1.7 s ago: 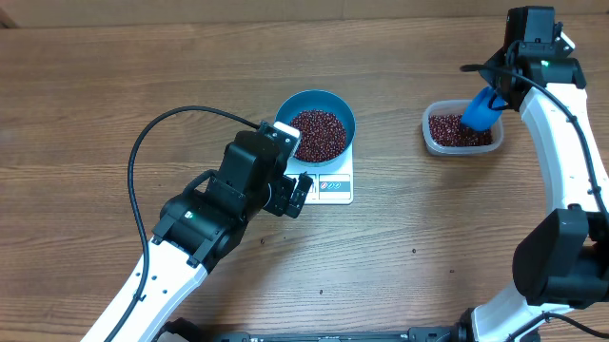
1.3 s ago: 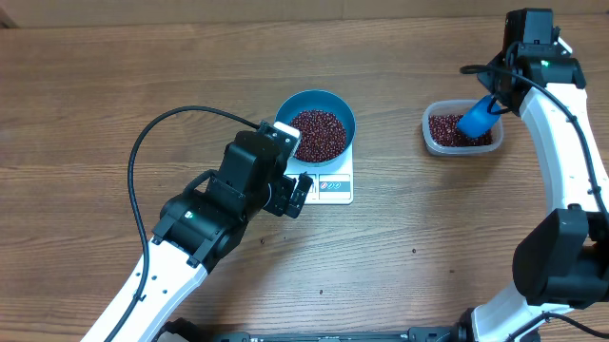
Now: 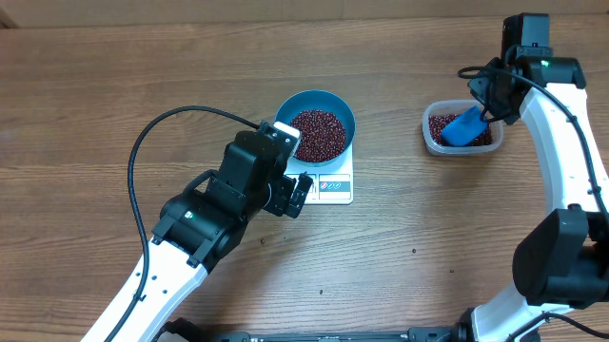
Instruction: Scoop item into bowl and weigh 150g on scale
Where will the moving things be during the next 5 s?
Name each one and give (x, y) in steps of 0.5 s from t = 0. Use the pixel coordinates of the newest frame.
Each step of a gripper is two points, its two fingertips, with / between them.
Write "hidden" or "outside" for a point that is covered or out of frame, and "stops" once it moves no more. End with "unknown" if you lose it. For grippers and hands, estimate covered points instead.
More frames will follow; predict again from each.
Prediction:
robot's right gripper: (485, 94)/(491, 100) (482, 104)/(489, 110) (463, 102)/(473, 109) (463, 103)/(482, 117) (459, 117)/(477, 130) (458, 123)/(476, 136) (456, 127)/(484, 141) (461, 141)/(512, 147) (469, 153)/(529, 157) (464, 151)/(522, 155) (462, 150)/(519, 155)

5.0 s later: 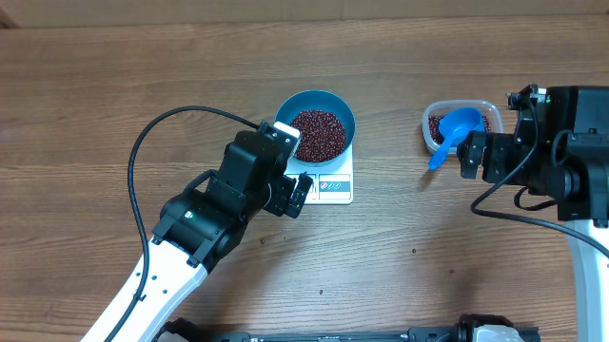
robot's left gripper: (256, 155)/(304, 177) (256, 155)/(304, 177) (256, 155)/(304, 177) (255, 156)/(303, 178) (254, 168)/(301, 190) (262, 158)/(308, 180) (267, 167)/(310, 188) (274, 166)/(315, 186) (275, 167)/(315, 187) (281, 154)/(322, 173) (283, 150)/(324, 169)

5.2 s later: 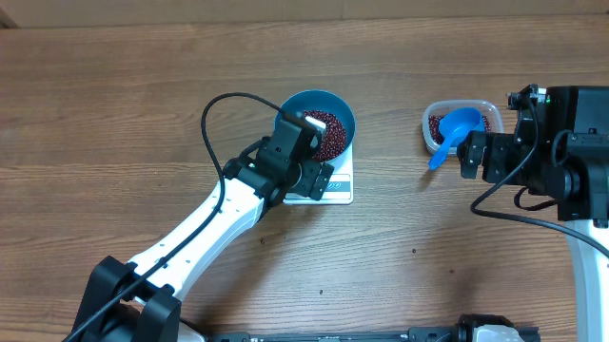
robot's left gripper: (280, 157)/(321, 175) (273, 173)/(316, 186) (278, 163)/(321, 177) (266, 126)/(314, 155) (187, 164)/(244, 177) (148, 195)/(200, 189) (157, 203)/(207, 198) stops
robot's right gripper: (462, 150)/(519, 155) (462, 150)/(519, 155) (462, 150)/(519, 155) (462, 150)/(519, 155) (462, 150)/(519, 155) (462, 150)/(519, 155) (462, 150)/(519, 155) (462, 150)/(519, 155) (462, 150)/(519, 155) (461, 125)/(517, 128) (432, 138)/(483, 124)

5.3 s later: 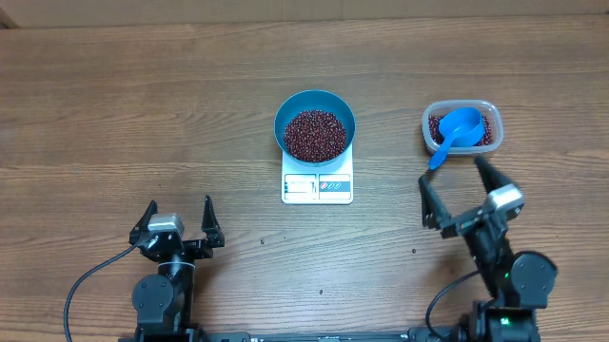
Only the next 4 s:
robot's right gripper: (424, 179)/(475, 160) (419, 200)/(465, 187) (438, 192)/(486, 189) (445, 189)/(495, 189) stops

